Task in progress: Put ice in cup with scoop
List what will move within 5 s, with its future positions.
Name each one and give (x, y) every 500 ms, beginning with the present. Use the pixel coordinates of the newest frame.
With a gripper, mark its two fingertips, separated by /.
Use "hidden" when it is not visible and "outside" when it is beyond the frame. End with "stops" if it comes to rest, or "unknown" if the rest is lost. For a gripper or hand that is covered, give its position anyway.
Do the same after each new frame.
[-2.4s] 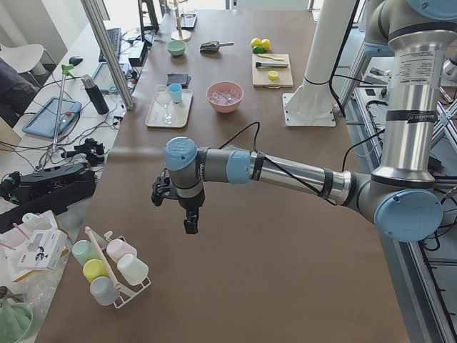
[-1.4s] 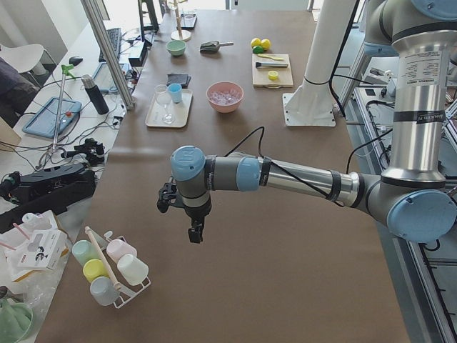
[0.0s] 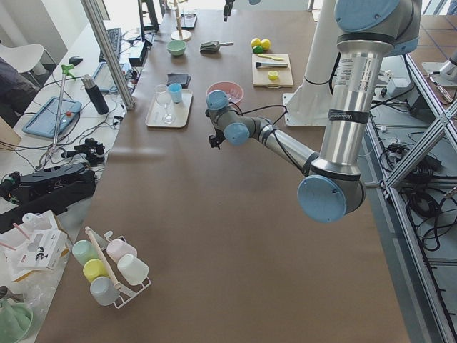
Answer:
metal scoop: (213, 47) (213, 47) (213, 47) (213, 47) (213, 47) (213, 46) (213, 41) (212, 36) (212, 31) (212, 30) (216, 37)
robot's left gripper: (219, 149)/(236, 141) (227, 134)/(244, 131) (230, 120)/(246, 119) (227, 114)/(243, 115) (220, 115)/(236, 117) (214, 118)/(230, 118) (209, 117)/(225, 117) (210, 115)/(226, 114) stops
robot's right gripper: (226, 25)/(229, 20) (223, 38)/(227, 33) (225, 46)/(227, 39) (227, 50)/(228, 44) (228, 51)/(229, 47) (229, 51)/(229, 48) (231, 50)/(231, 49) (233, 44)/(233, 42) (229, 31)/(229, 30) (229, 28)/(228, 26) (228, 26)/(226, 24)

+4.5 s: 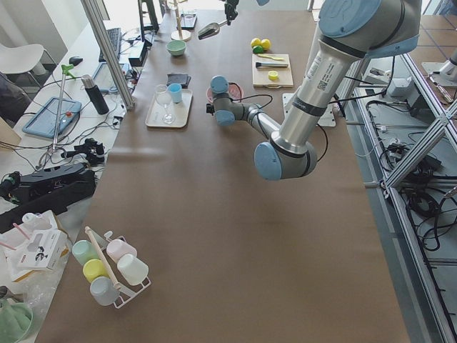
metal scoop: (212, 29) (216, 36) (220, 43) (224, 49) (223, 57) (224, 62) (226, 67) (228, 71) (228, 74) stops
robot's right gripper: (229, 28)/(228, 27) (228, 26)/(226, 24) (232, 31)/(229, 30) (234, 33)/(230, 32) (231, 40)/(228, 39) (230, 46)/(227, 45) (232, 50)/(229, 49) (233, 54)/(230, 54) (233, 58)/(229, 57) (231, 61)/(228, 61) (232, 63)/(228, 62)

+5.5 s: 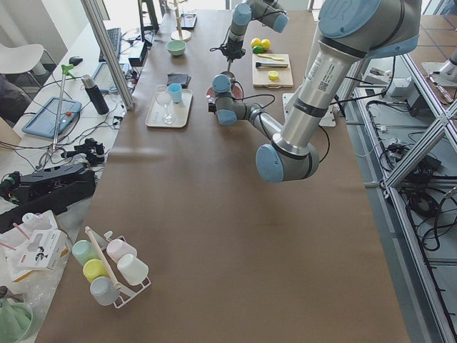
metal scoop: (227, 78) (226, 80) (225, 82) (223, 84) (222, 84) (220, 85) (218, 86) (217, 84) (217, 82) (217, 79) (211, 74)
clear ice cube: hidden hidden hidden hidden hidden hidden (206, 96) (206, 95) (207, 98) (203, 121) (202, 132)
robot's right gripper: (232, 64)/(229, 63) (232, 68)/(229, 67) (233, 69)/(230, 68) (233, 71)/(230, 70) (232, 73)/(229, 72) (233, 74)/(230, 73) (233, 75)/(230, 74) (232, 77)/(229, 75) (232, 76)/(229, 74) (232, 74)/(229, 72) (229, 70)/(227, 68)

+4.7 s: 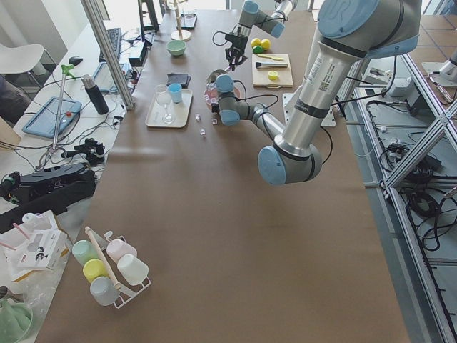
metal scoop: (217, 77) (205, 71) (194, 65) (190, 66) (187, 67) (185, 68) (185, 69) (191, 58) (197, 46) (203, 43) (210, 41)
robot's left gripper: (218, 114)/(234, 113) (219, 114)/(235, 113) (221, 116)/(237, 114) (223, 117)/(240, 115) (218, 121)/(236, 117) (212, 132)/(230, 127) (210, 146)/(228, 139) (195, 160)/(212, 148) (176, 189)/(191, 171) (171, 217)/(183, 194) (180, 230)/(191, 205)
robot's right gripper: (233, 73)/(230, 72) (225, 67)/(223, 66) (214, 62)/(212, 60) (211, 61)/(210, 60) (205, 60)/(203, 58) (200, 60)/(198, 58) (202, 58)/(200, 56) (209, 49)/(207, 47) (216, 42)/(216, 40) (224, 41)/(224, 39) (230, 40)/(231, 39)

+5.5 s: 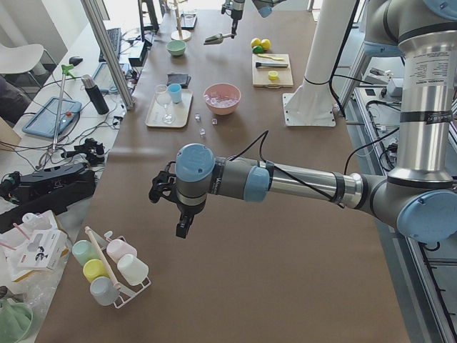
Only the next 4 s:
robot's left gripper: (184, 232)/(194, 207) (186, 238)/(195, 212) (187, 242)/(196, 216) (188, 242)/(196, 216) (188, 242)/(197, 216) (188, 242)/(197, 216) (189, 246)/(197, 219) stops
robot's right gripper: (233, 42)/(233, 40) (234, 42)/(235, 41) (235, 43)/(235, 42) (235, 44)/(235, 41) (236, 40)/(236, 34) (236, 21)/(235, 16) (238, 11)/(236, 6) stops

